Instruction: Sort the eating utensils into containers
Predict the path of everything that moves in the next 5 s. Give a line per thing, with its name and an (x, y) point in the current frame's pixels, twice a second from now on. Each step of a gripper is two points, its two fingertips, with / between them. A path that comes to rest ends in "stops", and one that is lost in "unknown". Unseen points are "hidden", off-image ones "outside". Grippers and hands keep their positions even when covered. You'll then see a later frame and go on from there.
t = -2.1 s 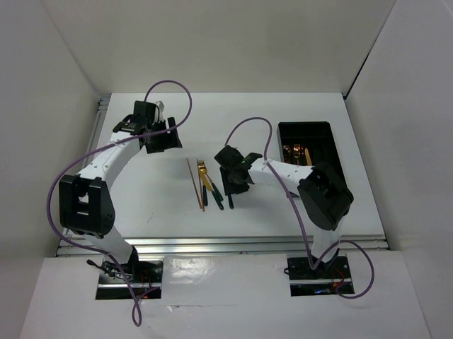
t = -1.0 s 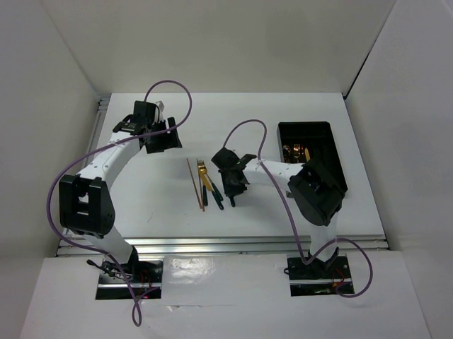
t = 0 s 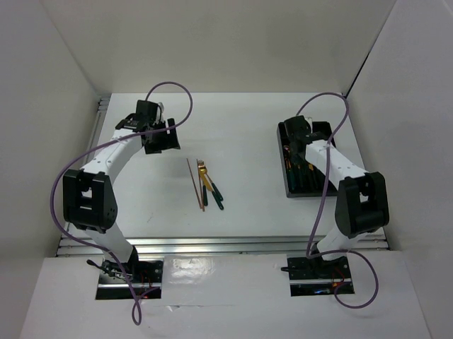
gold knife with dark green handle: (299, 153) (304, 164) (302, 166) (302, 166) (308, 167) (309, 168) hidden hidden hidden (309, 169) hidden
robot's left gripper: (161, 151)/(179, 147) (152, 149)/(170, 143) stops
robot's right gripper: (304, 163)/(307, 162) (316, 172)/(319, 171) (315, 175)/(317, 175) (311, 175)/(320, 173) (313, 165)/(322, 165) (310, 167)/(317, 168) (310, 172)/(316, 173) (313, 173)/(316, 173) stops

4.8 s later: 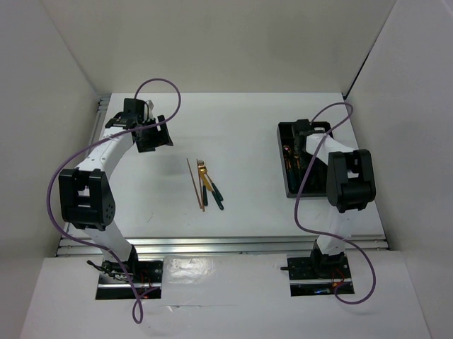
robot's left gripper: (155, 149)/(172, 144) (155, 149)/(172, 144) (155, 149)/(172, 144) (155, 149)/(172, 144) (155, 150)/(172, 144) (156, 150)/(173, 145) (156, 151)/(173, 145) (155, 151)/(172, 145) (156, 151)/(172, 145) (160, 147)/(176, 142) (173, 161)/(191, 158)
robot's right gripper: (315, 172)/(317, 172) (314, 171)/(317, 172) (317, 160)/(320, 160) (305, 162)/(307, 162) (306, 172)/(308, 172) (310, 162)/(312, 162) (312, 167)/(314, 166) (312, 169)/(315, 169) (304, 158)/(319, 158) (267, 138)/(290, 138) (232, 161)/(246, 158)

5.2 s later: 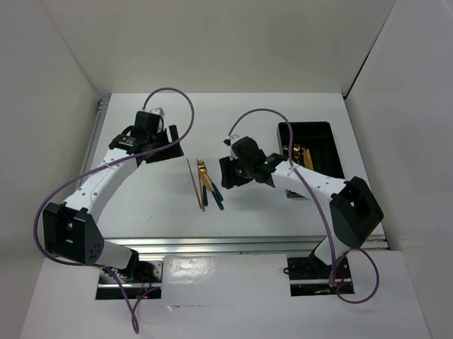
gold knife with dark green handle: (212, 191) (212, 191) (212, 191) (211, 190) (216, 173) (232, 138) (280, 143) (296, 154) (301, 162) (303, 166) (304, 167)
robot's left gripper: (162, 157)/(182, 153) (151, 154)/(170, 146) (151, 153)/(170, 146) (152, 153)/(170, 146) (151, 153)/(170, 146) (151, 154)/(170, 146) (154, 156)/(172, 149) stops
robot's right gripper: (222, 184)/(233, 180) (214, 206)/(221, 203) (212, 203)/(219, 199) (215, 202)/(218, 200) (216, 198)/(218, 197) (228, 156)/(231, 155) (287, 155)/(290, 155) (304, 163)/(307, 163) (315, 169)/(318, 169) (313, 174)/(316, 174) (311, 176)/(322, 174)

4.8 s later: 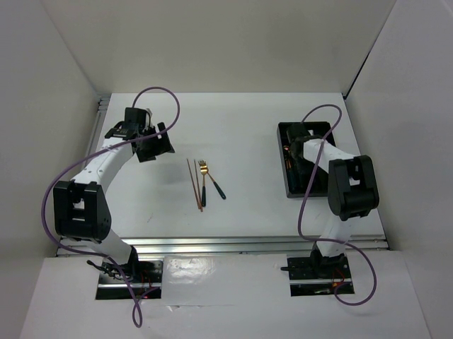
gold fork with dark green handle: (204, 184) (204, 184) (204, 184) (204, 184) (204, 184) (204, 184) (204, 184) (204, 184) (203, 178) (228, 150) (268, 153)
robot's left gripper: (155, 158)/(173, 151) (160, 156)/(177, 150) (182, 160)/(199, 157) (195, 182)/(212, 181) (197, 187)/(210, 187) (200, 189)/(211, 189) (201, 190)/(211, 190) (204, 190)/(207, 190) (201, 183)/(204, 183) (227, 158)/(230, 158) (268, 161)/(270, 160)
robot's right gripper: (312, 175)/(315, 175) (308, 167)/(324, 166) (294, 137)/(313, 141) (284, 141)/(301, 146) (284, 141)/(301, 146) (284, 142)/(301, 146) (284, 143)/(301, 147) (285, 143)/(301, 147) (290, 141)/(307, 147) (310, 137)/(327, 150) (313, 134)/(329, 150)

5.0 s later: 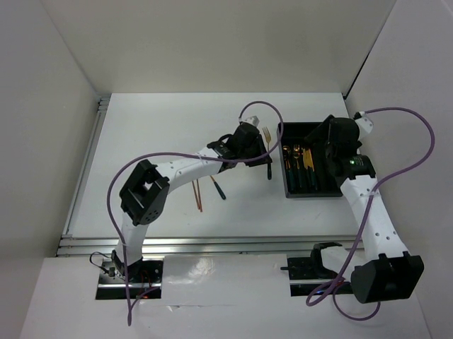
gold fork with dark green handle: (268, 153) (287, 149) (296, 154) (300, 163) (300, 167) stops
gold fork with dark green handle: (213, 179) (213, 179) (213, 179) (213, 179) (213, 179) (213, 179) (213, 179) (213, 179) (213, 179) (213, 179) (224, 172)
robot's left gripper: (268, 161)/(271, 160) (288, 158)/(290, 158) (297, 163)/(299, 162) (301, 165)/(305, 163) (295, 167)/(303, 164) (250, 135)/(262, 130) (166, 135)/(182, 126) (136, 147)/(154, 139) (140, 152)/(156, 144) stops
robot's right gripper: (313, 134)/(329, 150) (312, 141)/(328, 156) (312, 141)/(328, 156) (311, 141)/(327, 156) (312, 141)/(328, 155) (289, 139)/(305, 145) (227, 171)/(243, 166) (210, 196)/(224, 188) (207, 191)/(221, 185) (216, 190)/(226, 185) (218, 191)/(224, 188)

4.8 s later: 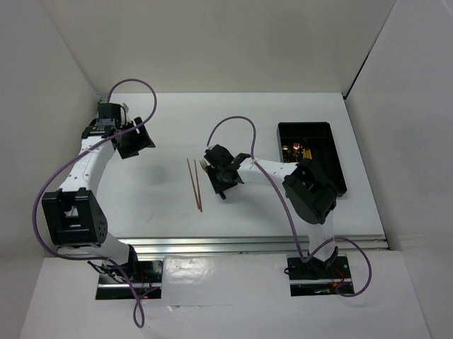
gold fork with dark green handle: (213, 179) (240, 162) (266, 145) (287, 147) (296, 159) (298, 164) stops
robot's right gripper: (217, 190)/(225, 187) (220, 190)/(222, 189) (250, 165)/(253, 165) (292, 163)/(295, 163) (300, 169)/(303, 169) (297, 171)/(309, 169) (257, 143)/(269, 143) (203, 172)/(211, 171) (199, 174)/(206, 173) (197, 180)/(203, 179) (197, 183)/(202, 182)

